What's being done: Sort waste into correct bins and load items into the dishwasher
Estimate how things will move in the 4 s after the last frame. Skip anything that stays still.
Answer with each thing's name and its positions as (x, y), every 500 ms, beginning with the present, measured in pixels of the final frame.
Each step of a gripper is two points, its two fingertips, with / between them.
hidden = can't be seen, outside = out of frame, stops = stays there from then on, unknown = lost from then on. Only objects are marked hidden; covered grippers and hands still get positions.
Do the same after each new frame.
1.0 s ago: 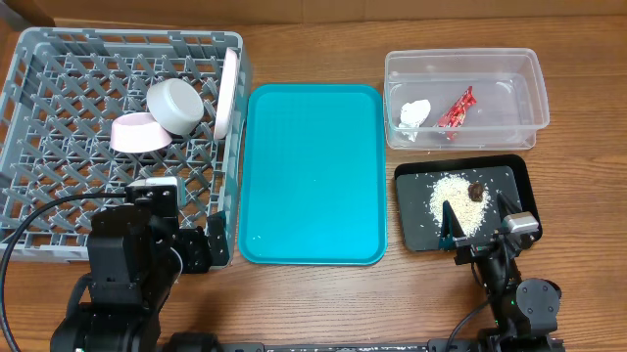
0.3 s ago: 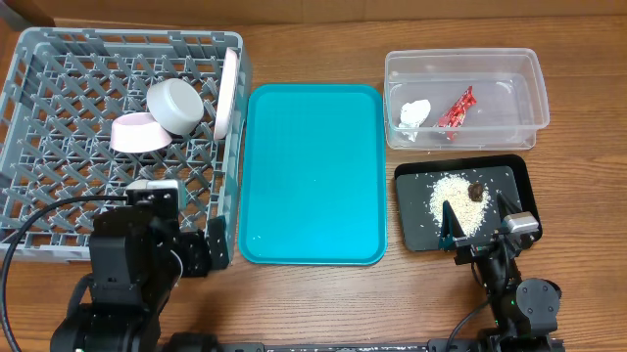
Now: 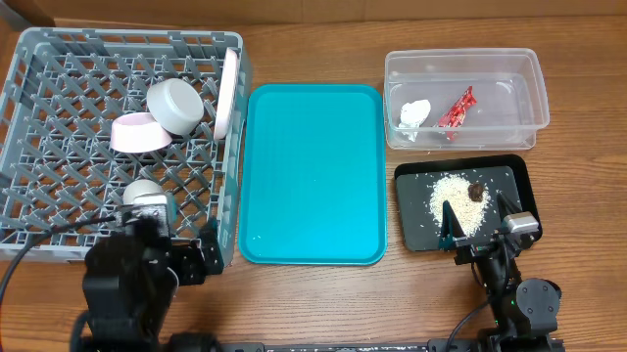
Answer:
robot's left gripper: (153, 225)/(213, 220) (155, 206)/(211, 201) (163, 201)/(217, 198) (171, 208)/(223, 205) stops

